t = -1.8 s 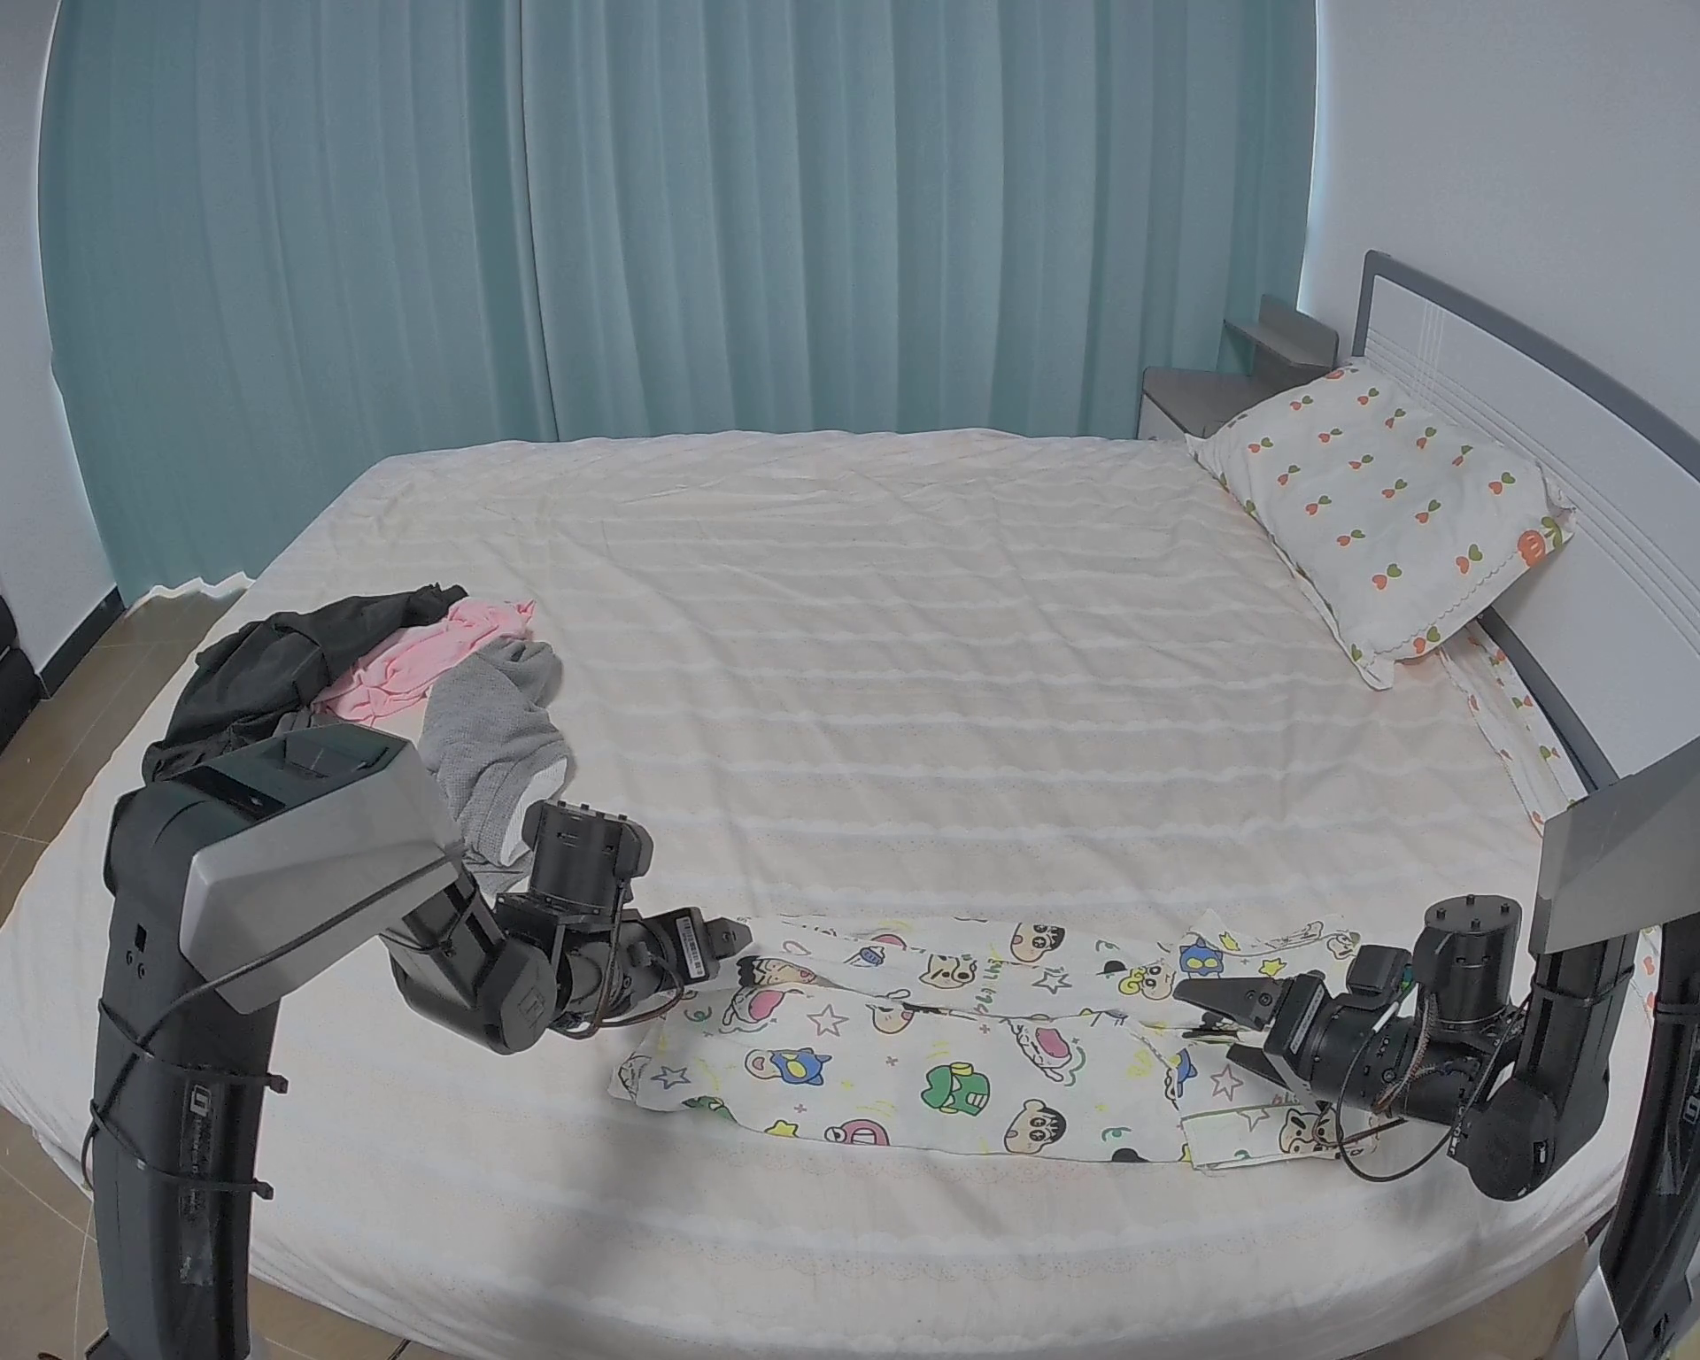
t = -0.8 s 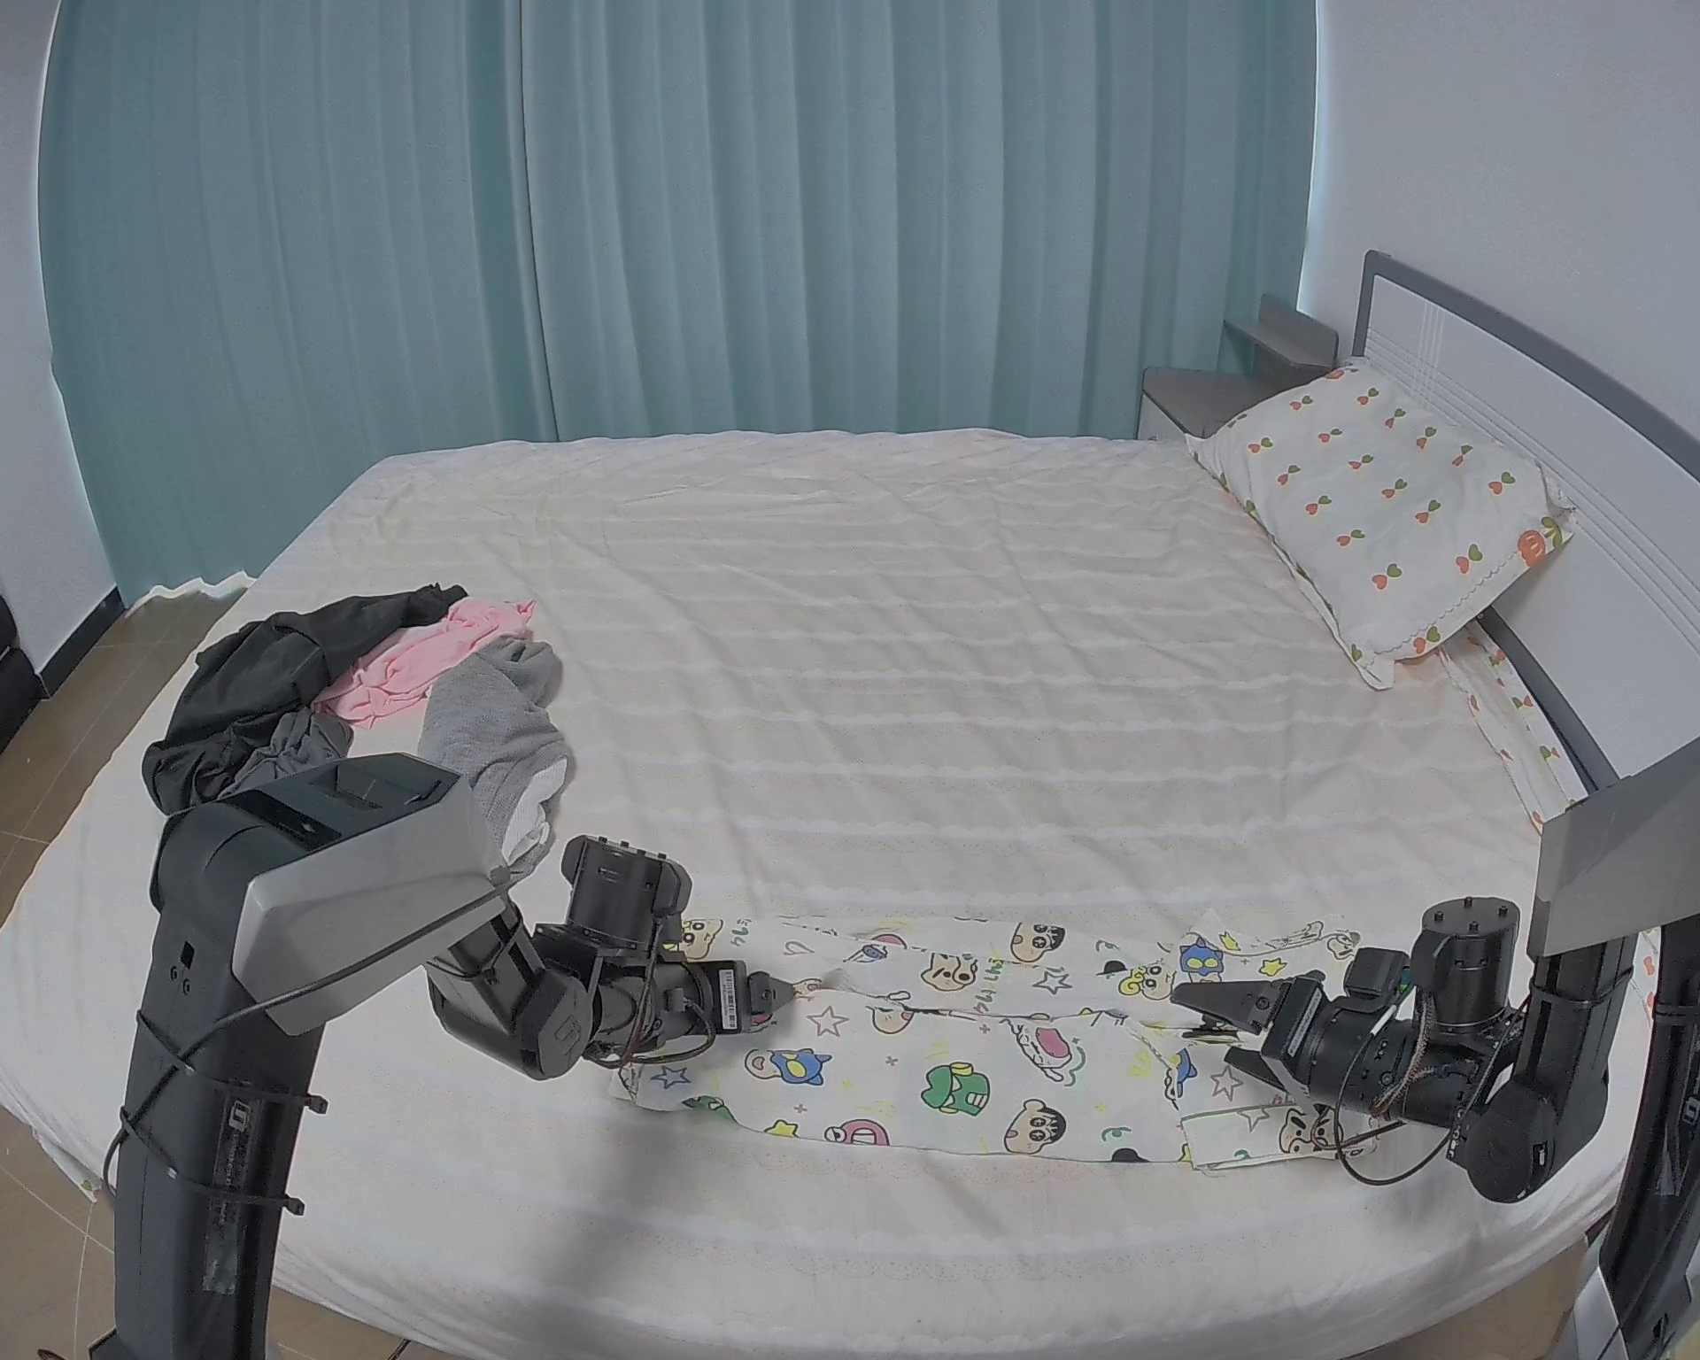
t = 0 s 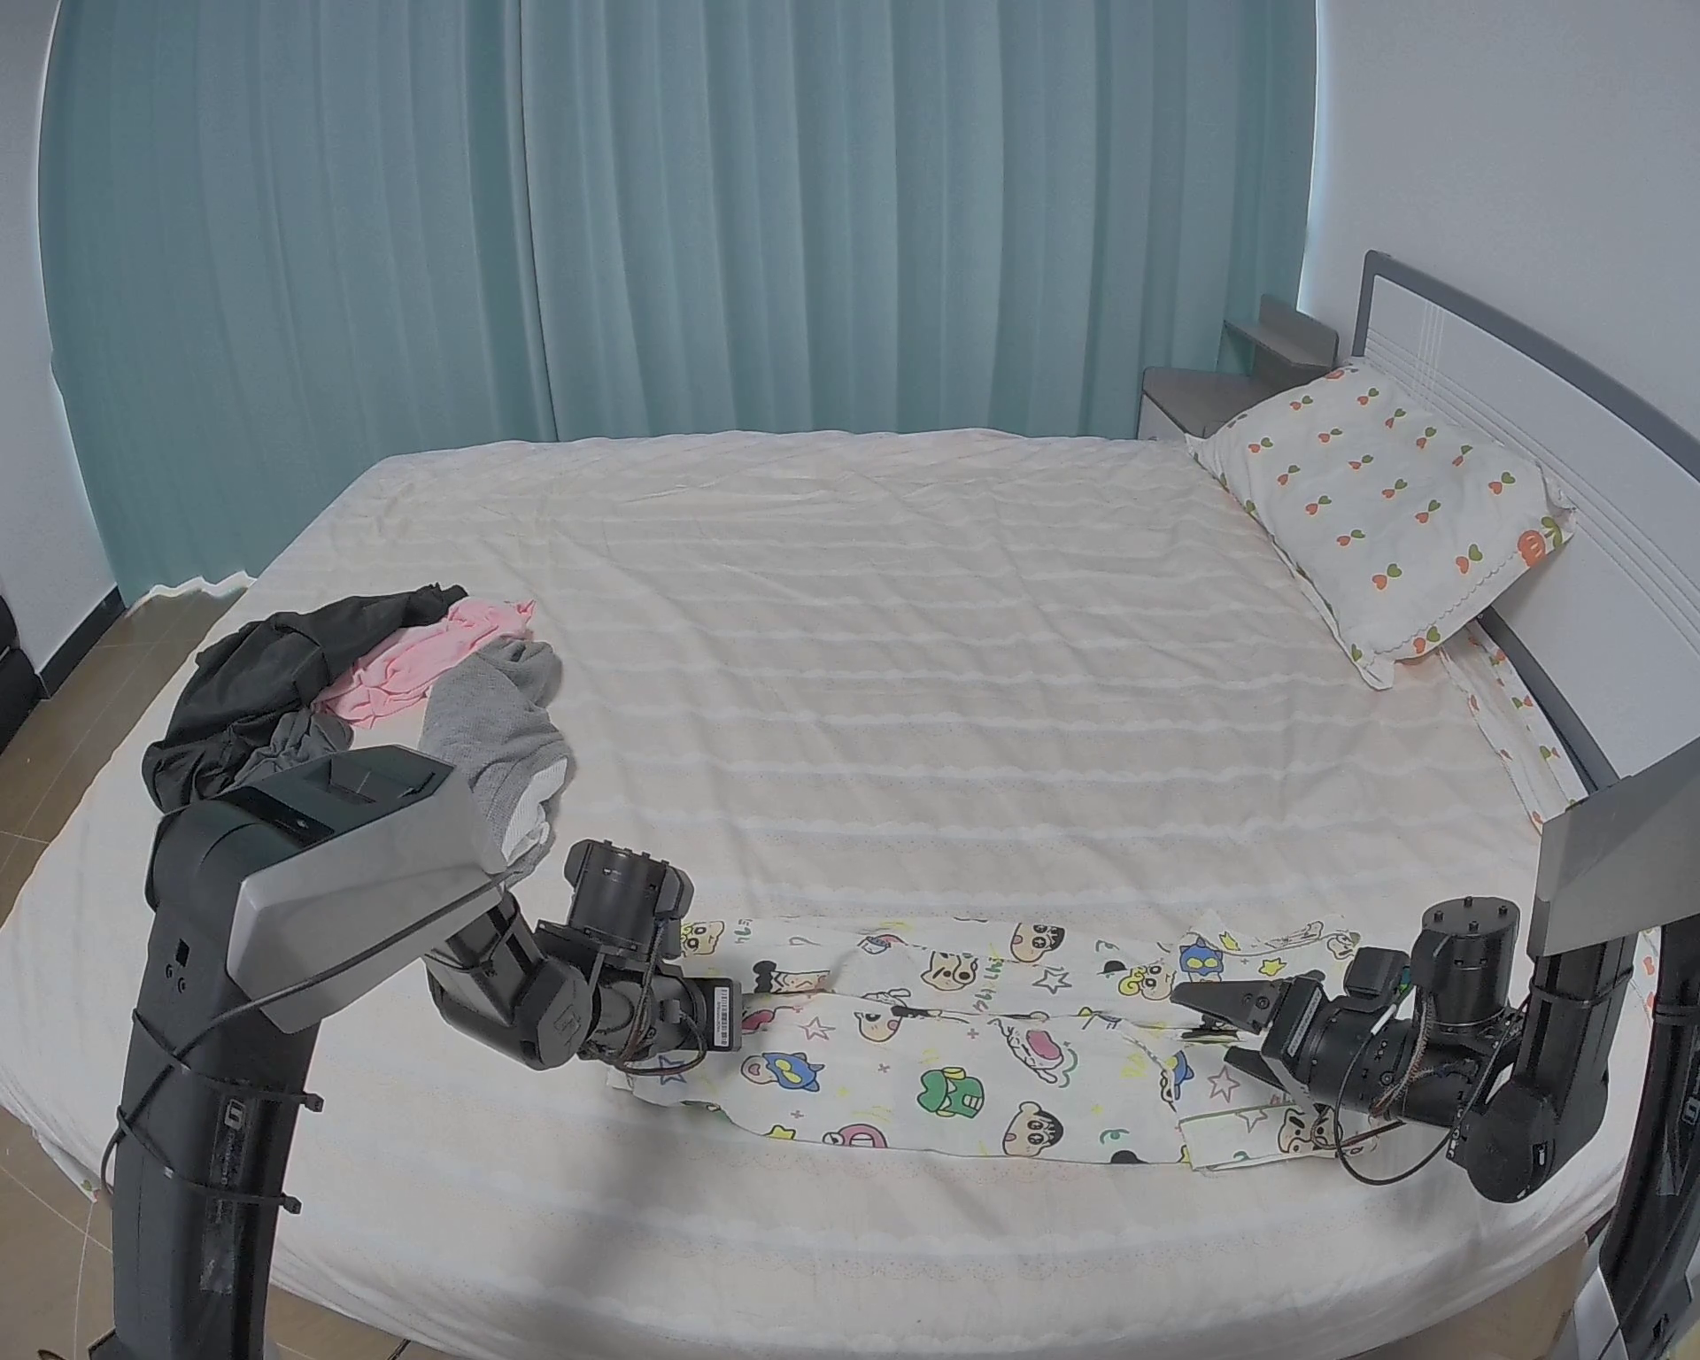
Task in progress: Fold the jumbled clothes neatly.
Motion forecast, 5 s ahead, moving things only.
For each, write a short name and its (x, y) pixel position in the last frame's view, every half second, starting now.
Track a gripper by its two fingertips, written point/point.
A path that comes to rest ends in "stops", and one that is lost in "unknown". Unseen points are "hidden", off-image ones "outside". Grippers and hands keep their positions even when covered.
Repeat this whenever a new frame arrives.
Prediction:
white cartoon-print garment: (1001, 1041) (988, 1036) (988, 1038) (988, 1039) (988, 1039) (988, 1041) (988, 1043) (974, 1038) (893, 1023) (757, 1001) (770, 999)
robot's left gripper: (708, 1015)/(713, 1015) (671, 990)/(676, 990) (611, 1001)/(719, 998) (586, 962)/(690, 942) (619, 940)/(728, 924) (637, 982)/(746, 979) (697, 993)/(707, 993) (660, 972)/(666, 972) (567, 933)/(573, 932) (398, 875)/(404, 873) (491, 851)/(498, 849)

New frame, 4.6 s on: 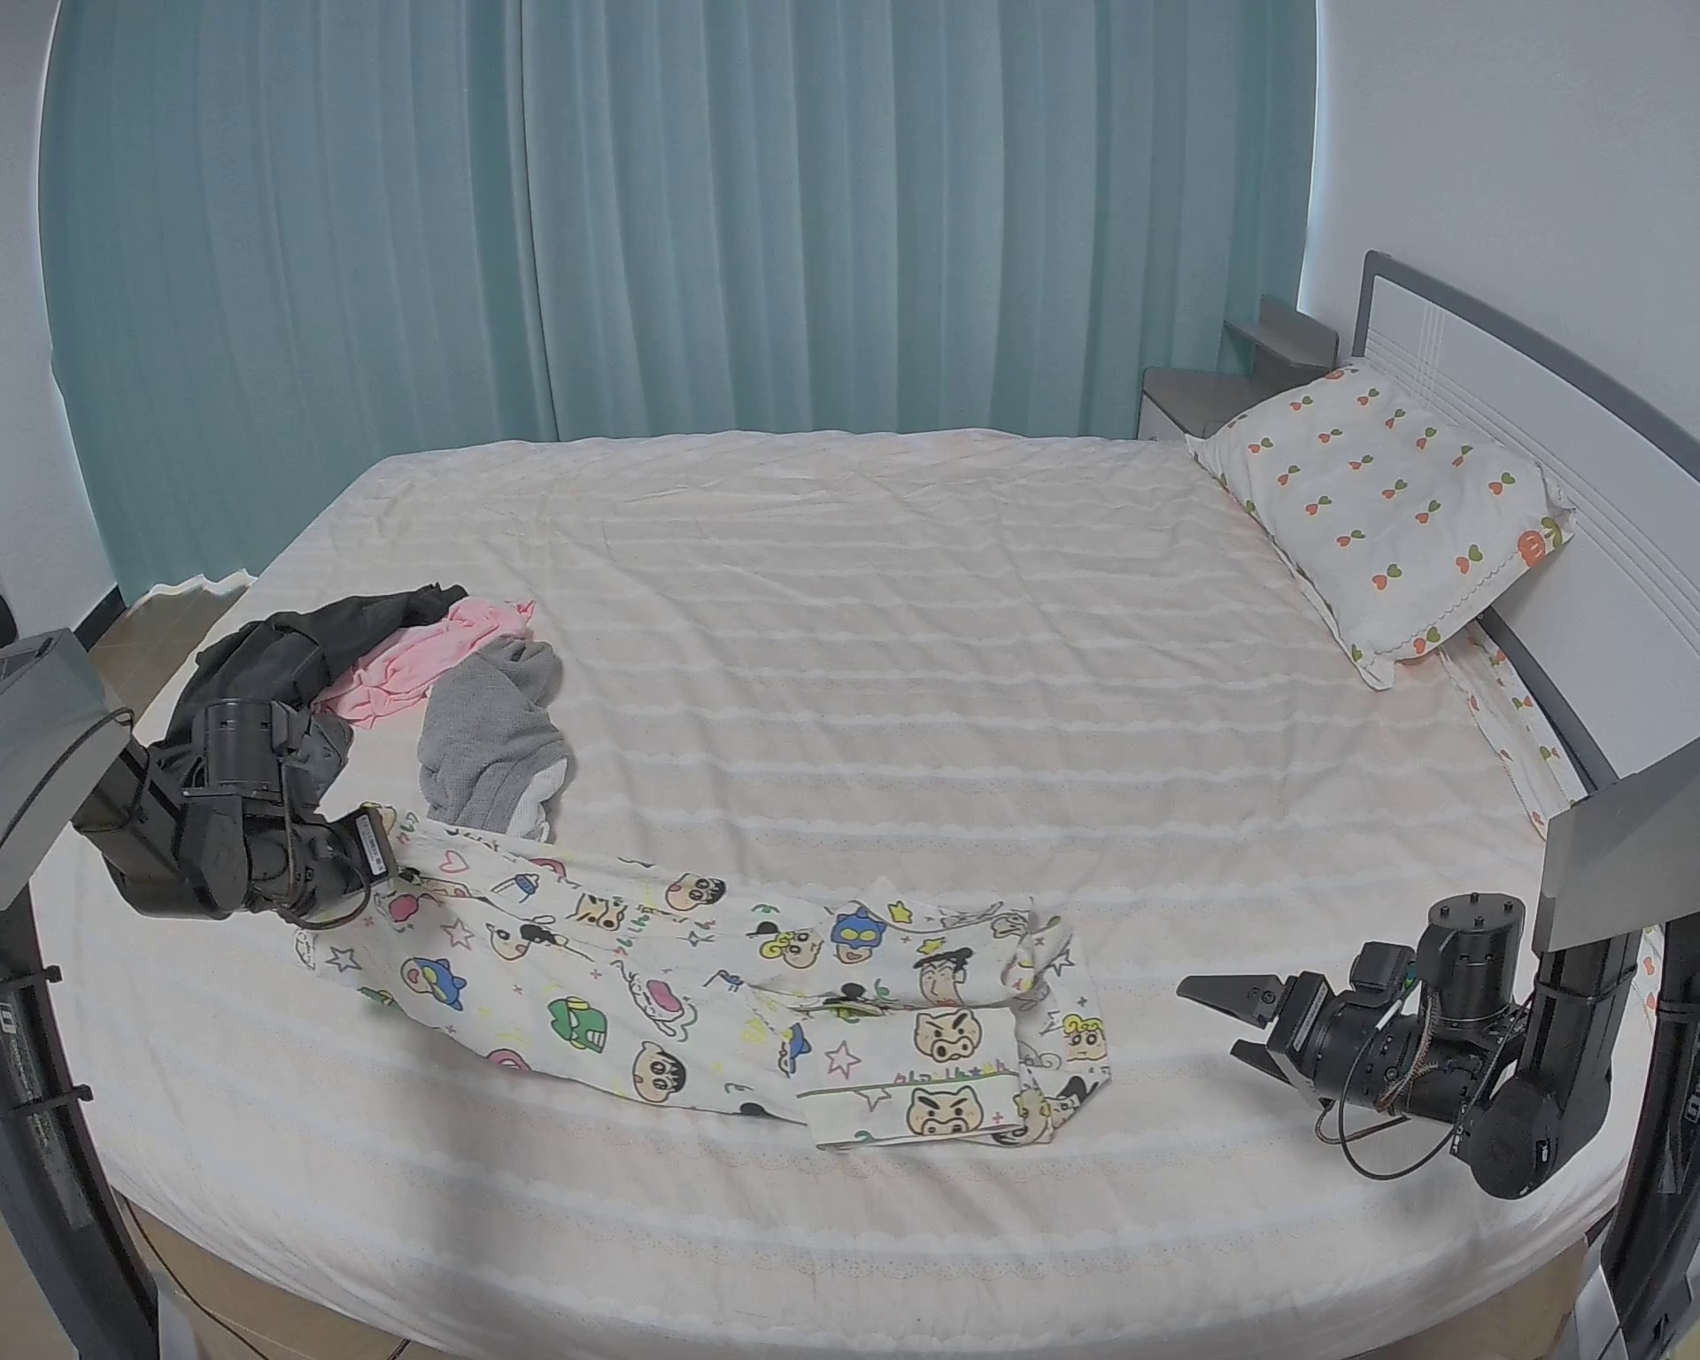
white cartoon-print garment: (728, 996) (781, 999) (834, 1003) (877, 1000) (889, 1022) (894, 1029) stops
robot's left gripper: (380, 868)/(386, 865) (551, 848)/(558, 846) (844, 860)/(852, 859) (925, 850)/(933, 849) (905, 822)/(1034, 787) (801, 775)/(931, 710) (658, 951)/(760, 866) (610, 1031)/(666, 942) (603, 1053)/(654, 965) stops
robot's right gripper: (1186, 985)/(1237, 1046) (1186, 985)/(1237, 1046) (1185, 987)/(1236, 1048) (1183, 989)/(1234, 1049) (1182, 990)/(1234, 1050) (1182, 992)/(1234, 1051) (1152, 991)/(1211, 1047) (1028, 982)/(1101, 1022) (971, 931)/(1054, 955) (984, 976)/(1066, 998) (988, 989)/(1069, 1012)

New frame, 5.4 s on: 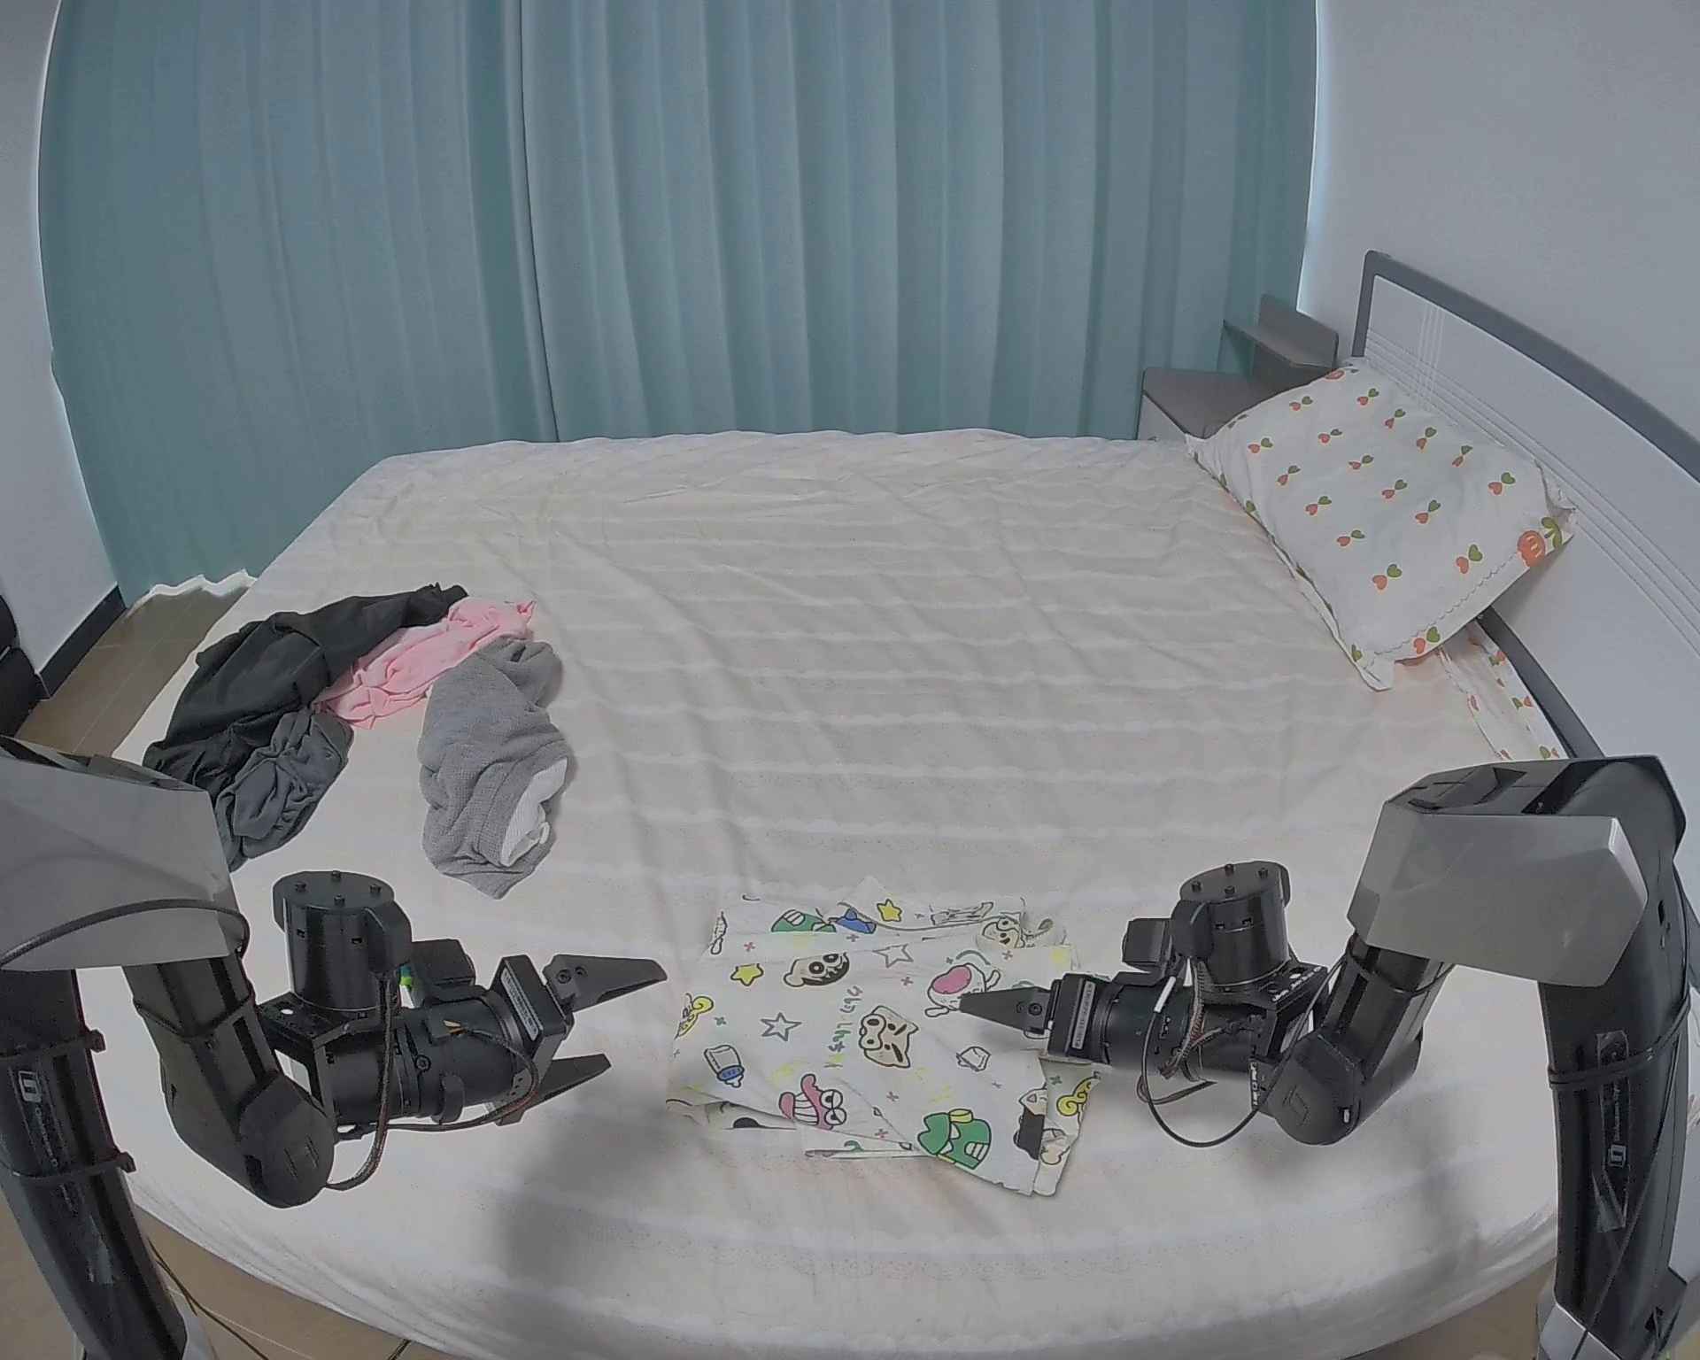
robot's right gripper: (966, 998)/(1049, 1019) (1017, 994)/(1020, 995) (1056, 958)/(1058, 959) (1084, 949)/(1086, 951) (1089, 913)/(1092, 914) (1070, 910)/(1132, 948) (1028, 1090)/(1096, 1097) (1010, 1123)/(1081, 1125) (984, 1116)/(1057, 1118) (970, 1105)/(1048, 1112) (1010, 1113)/(1014, 1114)

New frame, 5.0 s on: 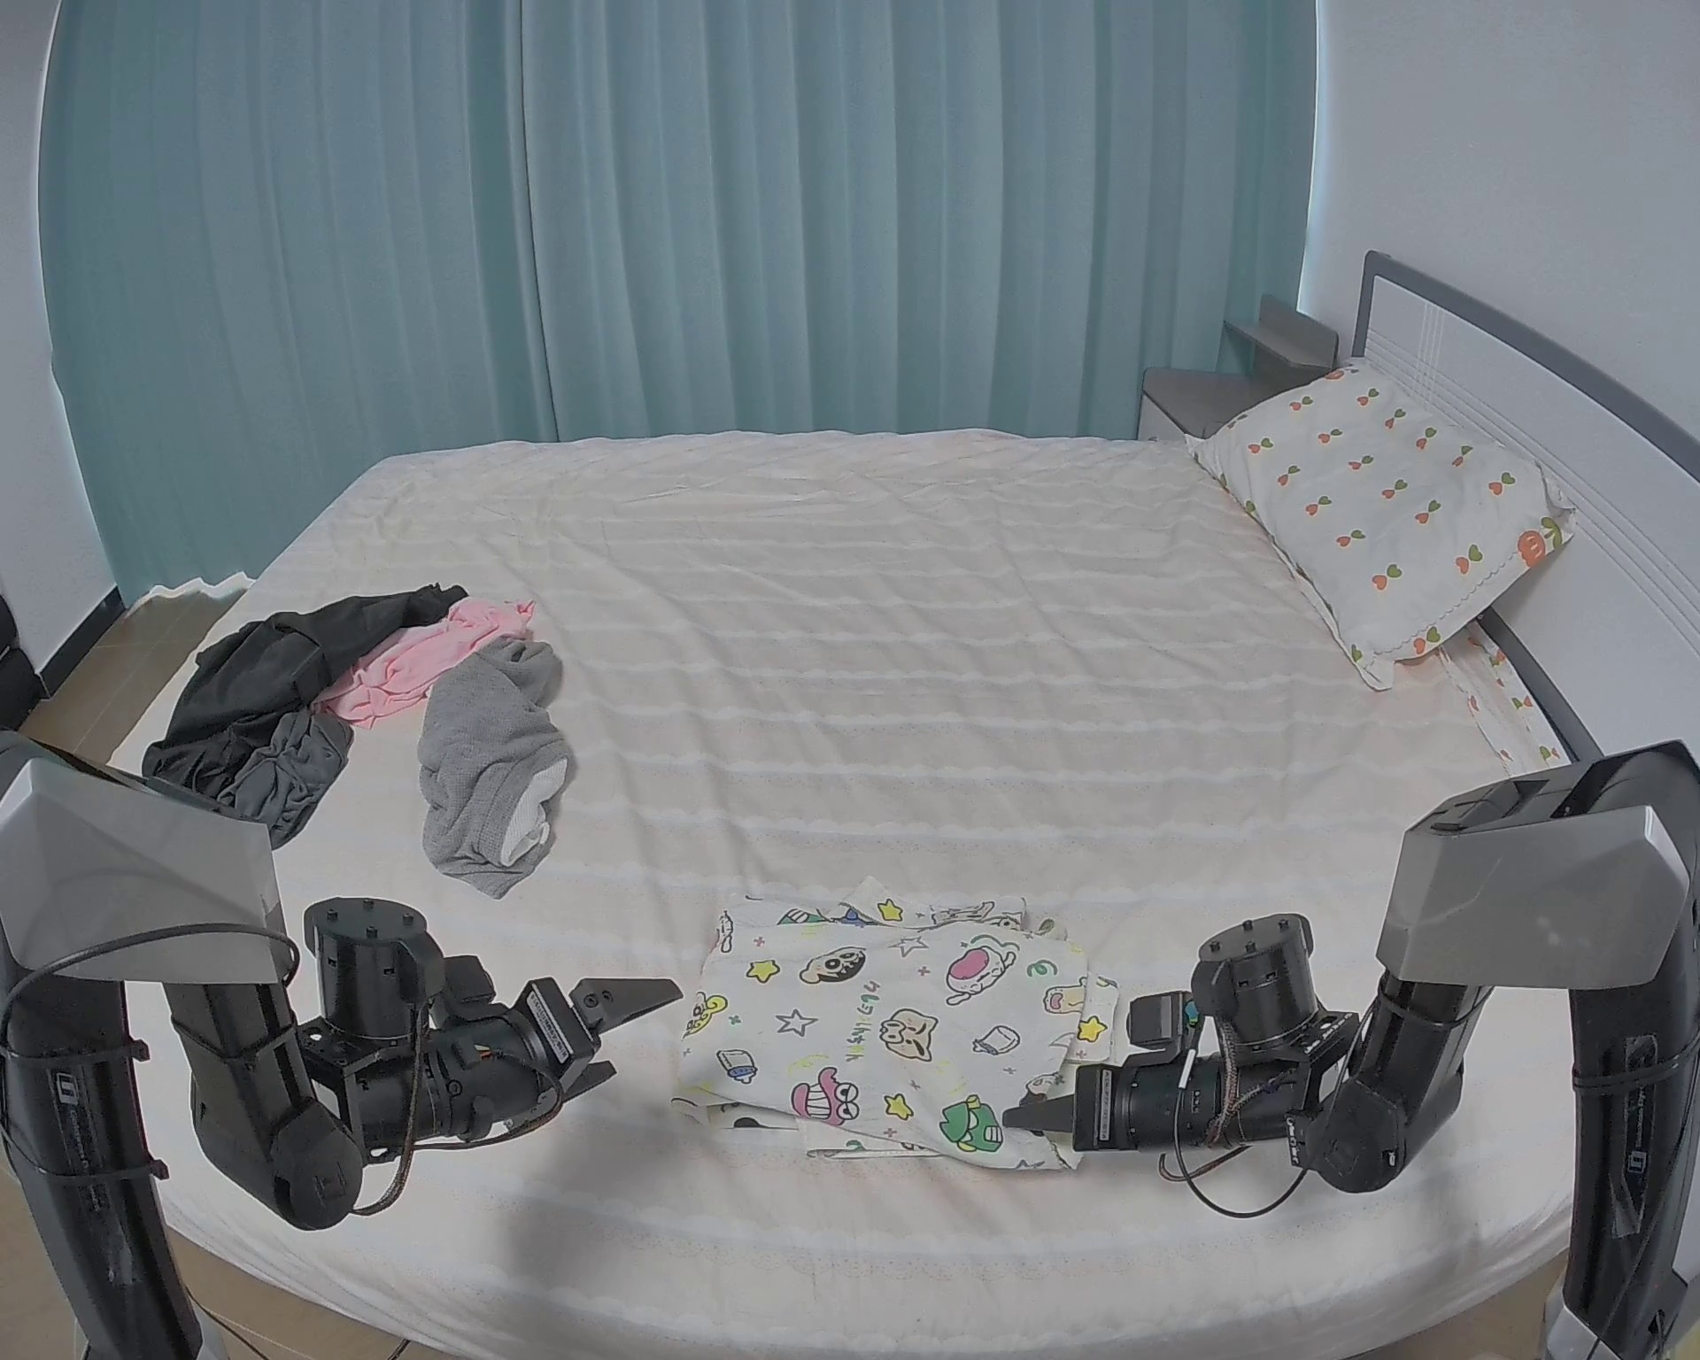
white cartoon-print garment: (900, 1028) (903, 1028) (903, 1031) (903, 1036) (903, 1039) (904, 1065) (906, 1116) stops
robot's left gripper: (610, 1065)/(673, 991) (610, 1065)/(673, 991) (610, 1064)/(673, 990) (611, 1058)/(672, 982) (607, 1054)/(668, 976) (607, 1057)/(669, 982) (605, 1080)/(692, 1037) (655, 1086)/(753, 1059) (687, 1075)/(789, 1057) (700, 1084)/(803, 1068) (703, 1087)/(805, 1071)
robot's right gripper: (1010, 1113)/(1014, 1114) (1057, 1106)/(1061, 1106) (1077, 1113)/(1081, 1113) (1076, 1102)/(1104, 1104) (1053, 1083)/(1131, 1094) (1054, 1071)/(1131, 1082) (1060, 1069)/(1136, 1080) (1055, 1097)/(1135, 1100) (1051, 1094)/(1130, 1095) (1027, 1112)/(1109, 1105) (971, 1149)/(1059, 1132)

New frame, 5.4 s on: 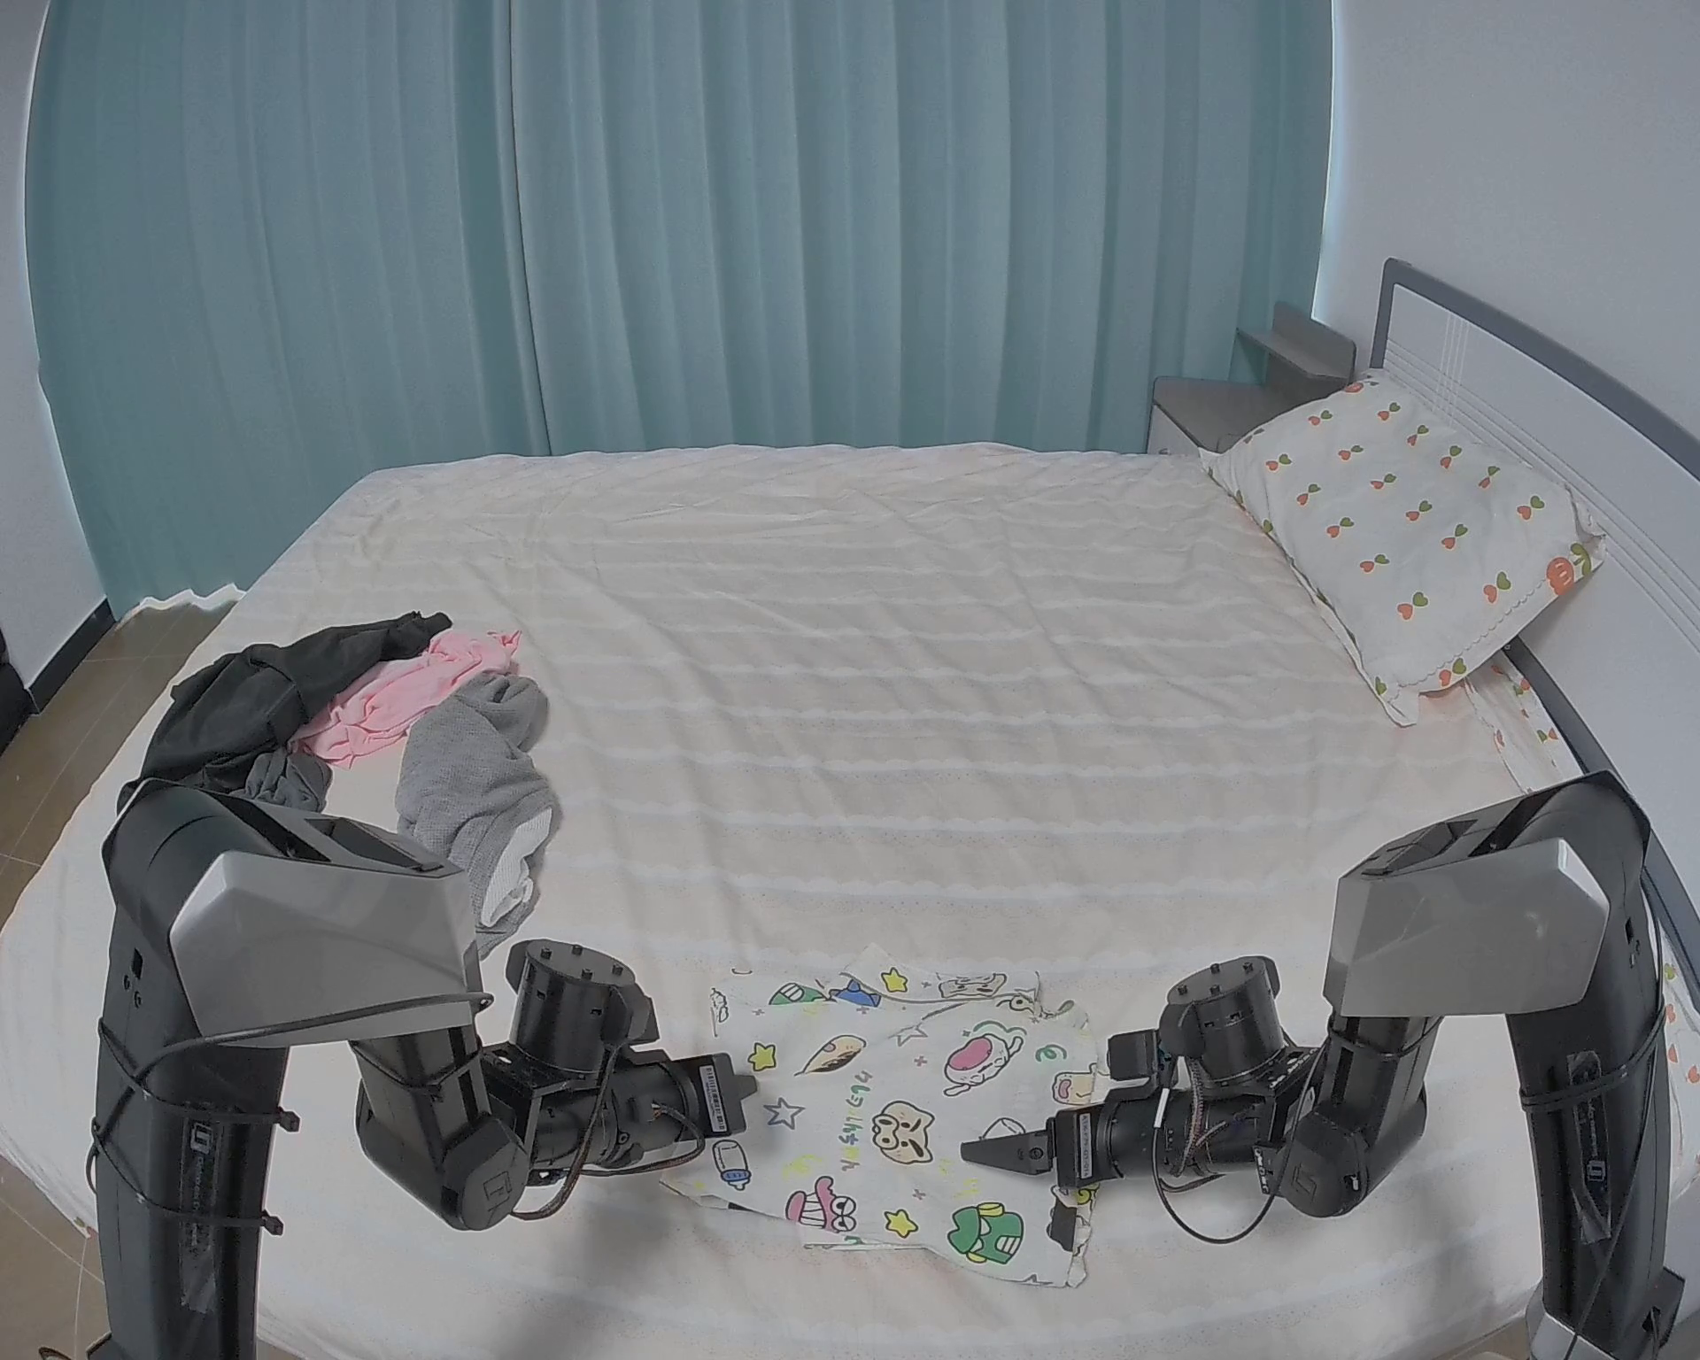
white cartoon-print garment: (900, 1118) (900, 1118) (900, 1116) (900, 1114) (898, 1094) (898, 1081) (898, 1076) (895, 1076) (899, 1082) (903, 1089) (905, 1095)
robot's left gripper: (740, 1084)/(747, 1083) (741, 1089)/(748, 1088) (740, 1089)/(747, 1088) (737, 1089)/(744, 1088) (738, 1088)/(744, 1087) (736, 1068)/(743, 1067) (745, 1059)/(752, 1057) (758, 1052)/(764, 1050) (773, 1054)/(780, 1052) (772, 1066)/(778, 1064) (746, 1065)/(782, 1057)
robot's right gripper: (968, 1144)/(1056, 1127) (965, 1133)/(1052, 1117) (1007, 1123)/(1014, 1121) (1008, 1117)/(1014, 1116) (1005, 1104)/(1011, 1103) (1005, 1103)/(1011, 1102) (1005, 1104)/(1012, 1102) (1014, 1090)/(1021, 1089) (1023, 1072)/(1028, 1072) (1022, 1075)/(1028, 1075) (1023, 1088)/(1032, 1087)

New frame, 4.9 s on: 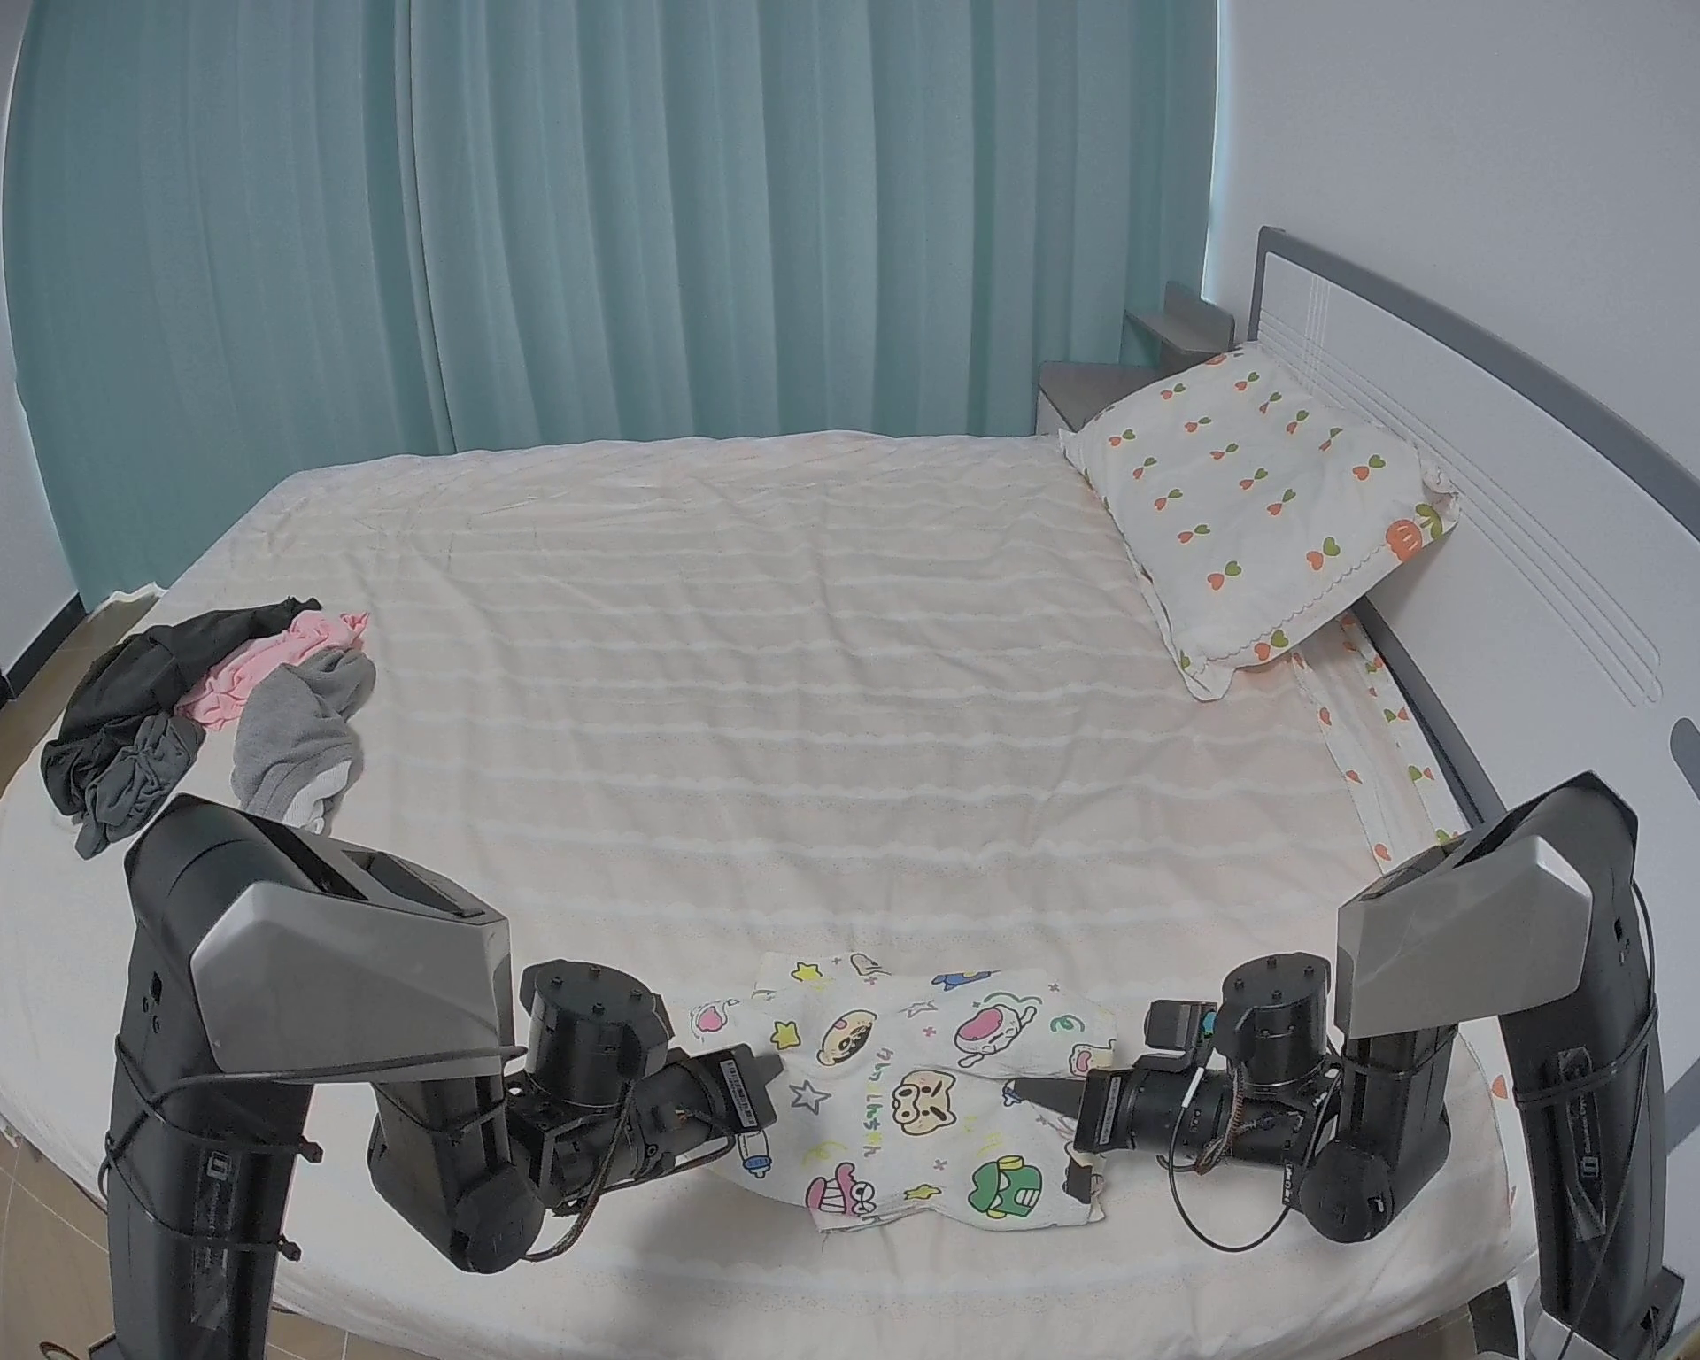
robot's left gripper: (759, 1061)/(771, 1058) (699, 1072)/(802, 1044) (702, 1039)/(792, 993) (697, 1034)/(784, 985) (662, 1071)/(744, 1040) (644, 1063)/(724, 1032) (645, 1063)/(725, 1032) (645, 1067)/(728, 1043) stops
robot's right gripper: (1023, 1084)/(1029, 1084) (1022, 1072)/(1102, 1066) (1112, 907)/(1186, 913) (1042, 950)/(1123, 954) (1028, 993)/(1108, 996) (1066, 973)/(1069, 974) (1084, 990)/(1090, 991) (1040, 984)/(1117, 997) (1012, 1009)/(1068, 1015) (1069, 1011)/(1072, 1011) (1069, 1033)/(1072, 1034)

